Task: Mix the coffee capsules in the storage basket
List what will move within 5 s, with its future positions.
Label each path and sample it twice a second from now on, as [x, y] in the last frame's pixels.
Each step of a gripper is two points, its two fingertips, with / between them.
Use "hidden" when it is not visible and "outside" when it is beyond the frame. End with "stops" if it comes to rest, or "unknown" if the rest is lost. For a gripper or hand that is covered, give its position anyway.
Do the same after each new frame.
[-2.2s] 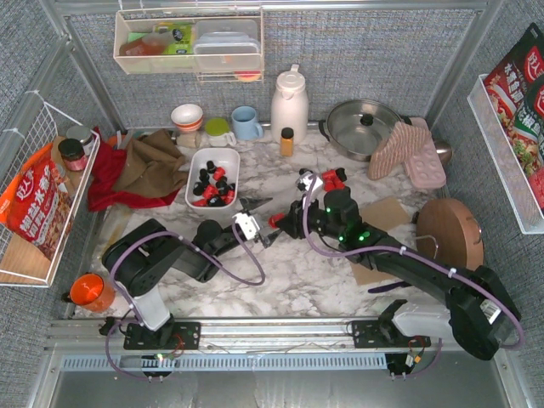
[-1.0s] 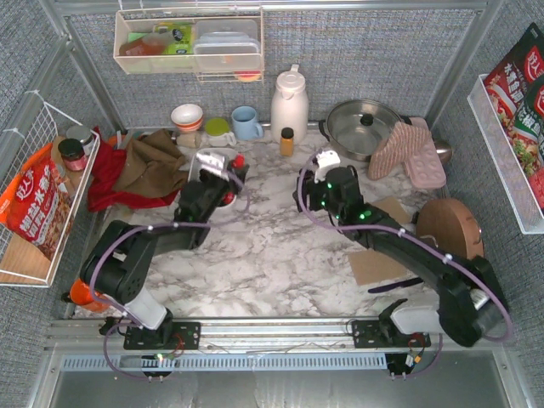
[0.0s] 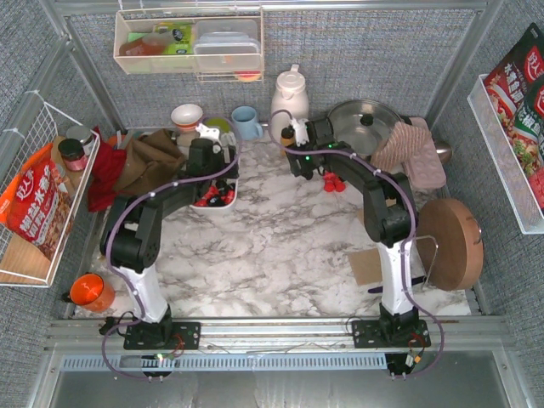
black coffee capsule: [305, 173] hidden hidden hidden [303, 183] [298, 199] [294, 215] [296, 218] [297, 219] [294, 218] hidden
robot's left gripper: [214, 165]/[238, 165] [215, 168]/[240, 168] [211, 179]/[236, 178] [211, 179]/[236, 177] [204, 183]/[230, 179] [239, 188]/[261, 191] [269, 200]/[286, 209] [280, 207]/[295, 217] [288, 207]/[301, 217] [282, 202]/[287, 205] [222, 167]/[229, 167]
robot's right gripper: [292, 169]/[308, 161] [295, 178]/[309, 173] [297, 181]/[310, 176] [297, 175]/[308, 172] [302, 179]/[310, 177] [295, 205]/[302, 200] [289, 225]/[295, 216] [290, 221]/[295, 211] [289, 223]/[294, 213] [287, 222]/[301, 200] [319, 176]/[337, 173]

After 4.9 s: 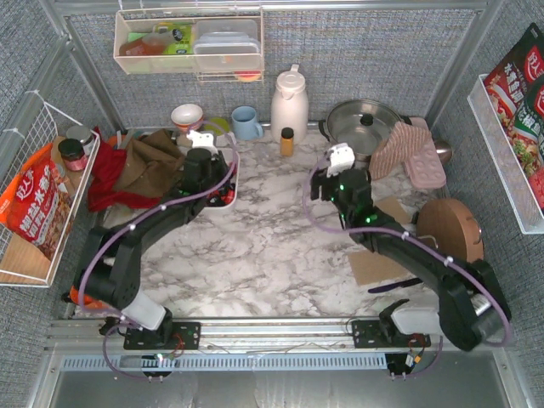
red coffee capsule: hidden [329, 186] [329, 186] [327, 187] [326, 191] hidden hidden hidden [305, 225] stops
robot's left gripper: [224, 169]/[231, 169] [223, 168]/[230, 167] [213, 177]/[234, 173] [200, 176]/[226, 170] [191, 183]/[216, 173] [226, 189]/[249, 186] [269, 194]/[286, 198] [291, 208]/[304, 217] [294, 212]/[307, 221] [289, 213]/[306, 227] [296, 217]/[310, 230]
robot's right gripper: [312, 177]/[333, 172] [326, 175]/[341, 178] [321, 176]/[334, 178] [321, 179]/[333, 182] [323, 185]/[331, 186] [317, 198]/[325, 197] [297, 223]/[303, 216] [296, 224]/[301, 216] [295, 225]/[300, 217] stops

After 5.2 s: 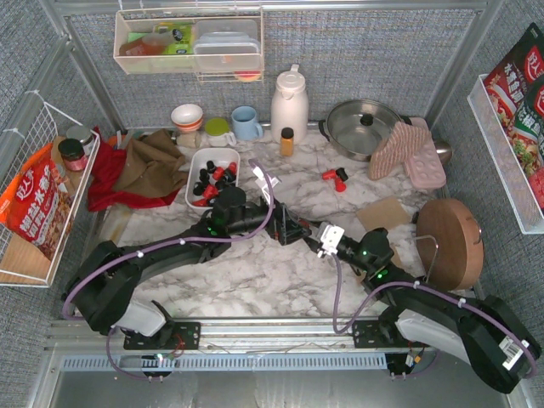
red coffee capsule: [303, 224] [303, 225] [303, 225] [303, 224] [298, 219] [282, 215] [269, 221] [270, 219] hidden hidden hidden
robot's left gripper: [298, 218]/[312, 231] [296, 218]/[307, 229] [297, 218]/[308, 228] [302, 220]/[309, 226] [302, 218]/[308, 224] [252, 186]/[267, 187] [223, 174]/[243, 172] [252, 212]/[274, 215] [259, 214]/[277, 216] [264, 214]/[272, 215] [242, 181]/[250, 181]
robot's right gripper: [295, 227]/[299, 219] [296, 227]/[301, 219] [295, 227]/[300, 219] [295, 226]/[300, 218] [293, 228]/[305, 209] [294, 223]/[314, 197] [314, 193]/[343, 182] [319, 200]/[348, 195] [322, 199]/[350, 195] [320, 201]/[348, 196] [328, 192]/[353, 193]

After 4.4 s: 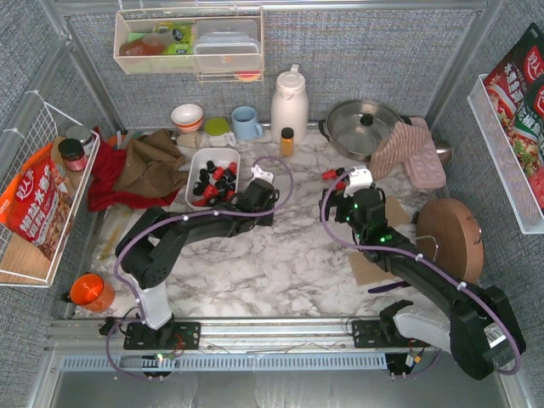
red coffee capsule: [340, 185] hidden hidden [340, 185] [339, 187] [336, 195] hidden [298, 224] [296, 224] [289, 218] [243, 172]
robot's left gripper: [263, 214]/[273, 215] [250, 189]/[258, 189] [211, 173]/[224, 170] [196, 176]/[222, 168] [205, 182]/[230, 175] [212, 188]/[237, 182] [255, 203]/[276, 221] [286, 204]/[300, 233] [295, 210]/[303, 227] [289, 209]/[297, 223] [237, 167]/[251, 173]
robot's right gripper: [320, 200]/[348, 196] [325, 195]/[352, 194] [332, 181]/[347, 187] [332, 177]/[347, 182] [334, 180]/[344, 182] [330, 190]/[338, 191] [305, 201]/[311, 199] [292, 216]/[297, 213] [289, 216]/[293, 213] [288, 212]/[299, 207] [311, 188]/[328, 187]

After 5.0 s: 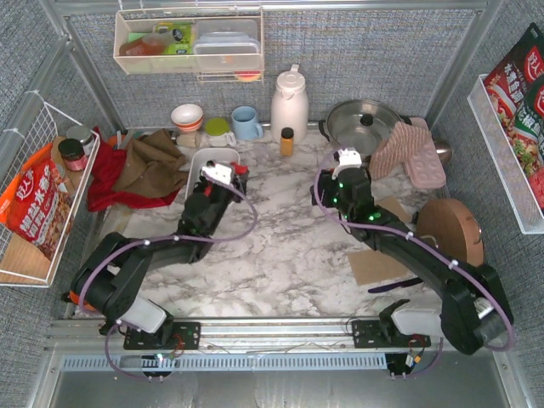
red coffee capsule: [241, 169] hidden hidden hidden hidden hidden [215, 179] stops
red coffee capsule: hidden hidden [328, 174] [328, 175] hidden hidden [251, 168] [254, 192] [255, 199] [253, 201] [238, 184]
robot's left gripper: [234, 166]/[249, 171] [211, 168]/[224, 167] [196, 173]/[222, 170] [195, 175]/[222, 173] [201, 178]/[228, 177] [214, 179]/[240, 184] [206, 192]/[233, 197] [222, 198]/[244, 218] [244, 193]/[262, 220] [252, 197]/[262, 212] [241, 184]/[252, 194]
robot's right gripper: [312, 187]/[329, 186] [312, 179]/[329, 178] [317, 168]/[333, 171] [323, 163]/[337, 172] [329, 176]/[338, 182] [319, 172]/[326, 174] [247, 168]/[254, 167] [253, 197]/[259, 195] [252, 207]/[258, 205] [250, 209]/[256, 207] [269, 184]/[287, 181]

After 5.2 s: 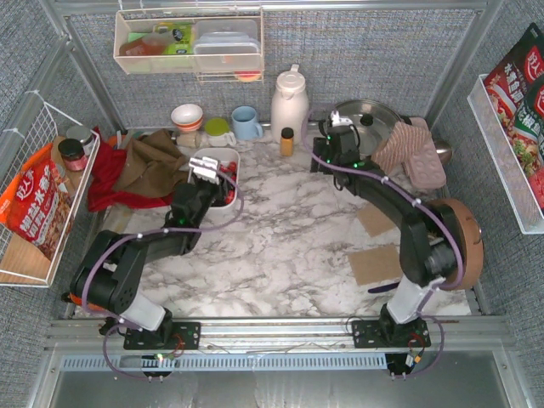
red coffee capsule: [224, 169] hidden hidden hidden [213, 173] [213, 173] [213, 173] hidden hidden [210, 176] [210, 176]
black coffee capsule: hidden hidden [342, 177] hidden [281, 207] [279, 207] [271, 202] hidden [223, 173] stops
robot's left gripper: [218, 167]/[231, 171] [208, 170]/[221, 169] [201, 171]/[226, 170] [229, 183]/[252, 199] [264, 188]/[279, 216] [276, 193]/[288, 216] [270, 193]/[279, 207] [217, 150]/[235, 154] [191, 162]/[220, 163] [146, 210]/[176, 203] [128, 227]/[155, 216]
robot's right gripper: [313, 161]/[333, 162] [330, 166]/[348, 163] [335, 178]/[348, 175] [330, 179]/[336, 177] [288, 207]/[294, 204] [275, 212]/[281, 209] [280, 208]/[296, 201] [341, 207]/[368, 203] [357, 210]/[385, 210] [359, 203]/[386, 205] [359, 205]/[386, 207]

